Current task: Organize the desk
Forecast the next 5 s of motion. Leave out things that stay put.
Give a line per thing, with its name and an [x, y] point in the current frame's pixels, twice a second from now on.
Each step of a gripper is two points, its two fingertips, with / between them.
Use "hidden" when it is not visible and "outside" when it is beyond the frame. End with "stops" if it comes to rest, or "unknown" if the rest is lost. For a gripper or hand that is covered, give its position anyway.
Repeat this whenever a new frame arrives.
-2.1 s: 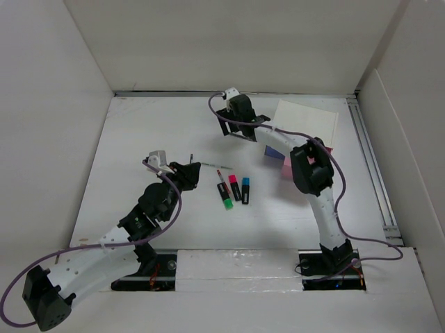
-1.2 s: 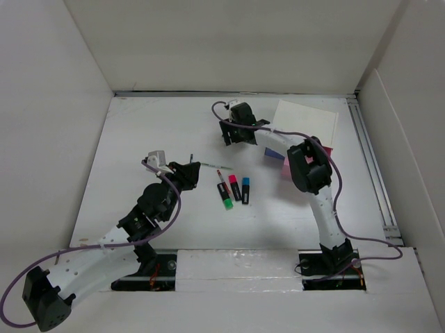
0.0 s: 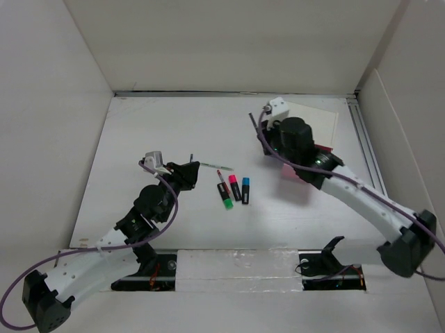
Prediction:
black pen: [257, 129] [308, 136] [308, 141] [304, 154] [302, 158] [302, 159] [302, 159] hidden hidden hidden [302, 159]
clear green pen: [216, 166] [216, 166] [216, 166] [216, 166] [216, 166] [216, 166] [216, 166] [216, 165] [219, 160] [247, 122] [309, 133]
robot's left gripper: [194, 162]/[197, 161] [194, 162]/[198, 161] [195, 162]/[199, 162] [195, 162]/[198, 161] [194, 162]/[198, 161] [189, 161]/[194, 161] [184, 162]/[190, 160] [179, 162]/[184, 160] [177, 163]/[182, 161] [177, 163]/[184, 162] [182, 163]/[190, 162]
robot's right gripper: [260, 134]/[260, 134] [310, 141]/[310, 141] [316, 140]/[316, 140] [311, 146]/[313, 146] [304, 153]/[311, 152] [236, 159]/[237, 158] [213, 166]/[218, 160] [210, 168]/[213, 164] [212, 159]/[213, 158] [247, 119]/[248, 119] [309, 138]/[310, 137]

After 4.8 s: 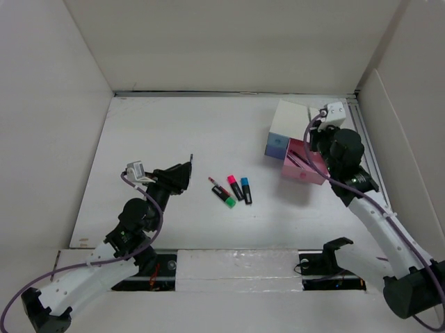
clear green pen: [310, 123] [306, 151] [301, 161] stops
red pen: [219, 186] [219, 186] [219, 186] [219, 186] [219, 186] [219, 186] [218, 184] [218, 184] [218, 184] [220, 182] [252, 167]
robot's left gripper: [181, 163]/[189, 162] [183, 164]/[191, 162] [183, 164]/[191, 162] [175, 164]/[179, 162] [162, 166]/[168, 162] [169, 166]/[176, 163] stops
robot's right gripper: [309, 125]/[309, 125] [307, 143]/[307, 143] [305, 144]/[313, 142] [242, 153]/[242, 153] [209, 183]/[212, 180] [211, 181]/[213, 179] [211, 173]/[211, 173] [214, 148]/[216, 147] [213, 179]/[216, 176] [214, 178]/[214, 178] [227, 138]/[227, 138]

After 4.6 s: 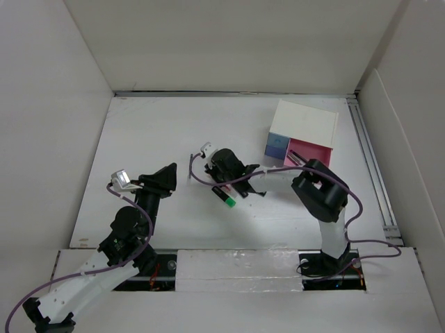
red pen: [220, 182] [263, 162] [305, 142] [308, 148] [310, 155] [310, 155] [310, 155] [310, 155] [310, 155] hidden hidden
dark blue pen with clear cap: [191, 169] [191, 169] [191, 169] [191, 169] [191, 169] [191, 169] [191, 169] hidden [216, 151] [272, 124] [307, 140]
robot's left gripper: [167, 166]/[174, 163] [167, 166]/[174, 163] [169, 166]/[176, 163] [169, 166]/[176, 163] [168, 166]/[175, 163] [151, 167]/[152, 165] [150, 170]/[153, 167] [151, 170]/[154, 167] [152, 170]/[155, 167] [169, 168]/[176, 166] [170, 167]/[177, 165]
robot's right gripper: [214, 176]/[214, 176] [256, 120]/[256, 120] [299, 132]/[299, 132] [306, 137]/[309, 136] [288, 131]/[288, 131] [200, 168]/[207, 161] [184, 167]/[191, 162] [194, 171]/[198, 169] [208, 160]/[208, 160] [290, 124]/[290, 124] [311, 151]/[311, 151]

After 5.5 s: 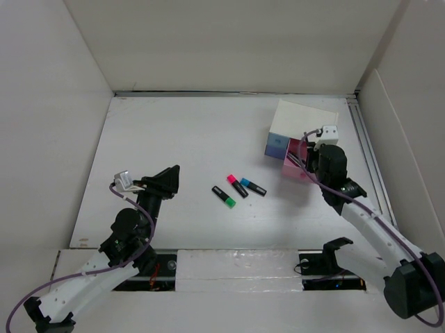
dark blue pen with clear cap: [307, 148] [299, 156] [298, 157] [298, 156] [298, 154] [299, 151] hidden hidden hidden hidden hidden
white drawer box: [301, 134] [301, 134] [301, 134] [301, 134] [301, 134] [301, 133] [301, 131] [300, 125] stops
pink drawer: [307, 162] [307, 162] [307, 162] [307, 161] [307, 159] [308, 152] [309, 142] [309, 133] stops
robot's right gripper: [309, 153]/[314, 153] [297, 154]/[297, 154] [290, 177]/[296, 177] [296, 179]/[304, 180] [302, 173]/[306, 174] [305, 166]/[308, 166] [306, 151]/[308, 152] [303, 139]/[311, 140] [289, 157]/[298, 159] [289, 150]/[294, 151] [292, 146]/[296, 148]

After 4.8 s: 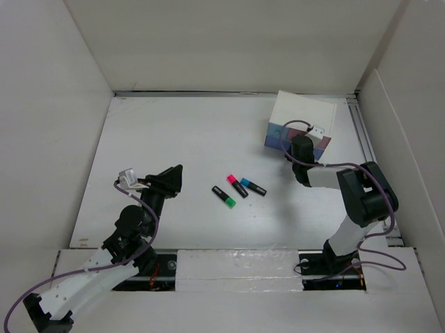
robot's left gripper: [173, 167]/[180, 164] [173, 166]/[180, 164] [172, 166]/[179, 164] [170, 166]/[177, 164] [171, 166]/[177, 164] [171, 166]/[178, 164] [170, 166]/[177, 164] [170, 166]/[177, 164] [176, 165]/[183, 164] [239, 164]/[246, 165] [297, 152]/[302, 153]
robot's right gripper: [292, 147]/[295, 149] [293, 144]/[294, 145] [292, 143]/[297, 146] [287, 143]/[295, 147] [293, 144]/[296, 146] [294, 142]/[301, 146] [293, 139]/[297, 141] [295, 145]/[296, 146] [282, 157]/[288, 158] [331, 109]/[333, 109] [331, 126]/[332, 126]

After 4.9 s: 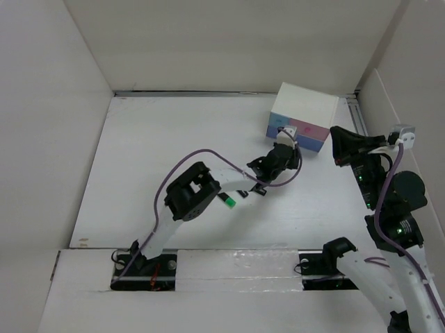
white drawer box: [302, 117] [302, 117] [302, 117] [302, 117] [302, 117] [302, 117] [301, 120] [299, 130] [297, 135] stops
pink drawer: [310, 124] [310, 124] [310, 124] [310, 124] [310, 124] [310, 124] [309, 127] [307, 139] [306, 145] stops
robot's left gripper: [295, 153]/[300, 154] [295, 143]/[302, 144] [294, 139]/[303, 139] [287, 148]/[295, 149] [266, 147]/[274, 147] [258, 153]/[266, 154] [264, 152]/[273, 154] [270, 154]/[280, 156] [284, 162]/[292, 164] stops
robot's right gripper: [331, 125]/[332, 125] [313, 139]/[315, 139] [309, 143]/[311, 142] [306, 141]/[310, 139] [305, 88]/[307, 88] [313, 74]/[317, 74] [307, 87]/[317, 87] [300, 102]/[311, 102] [298, 106]/[307, 107] stops

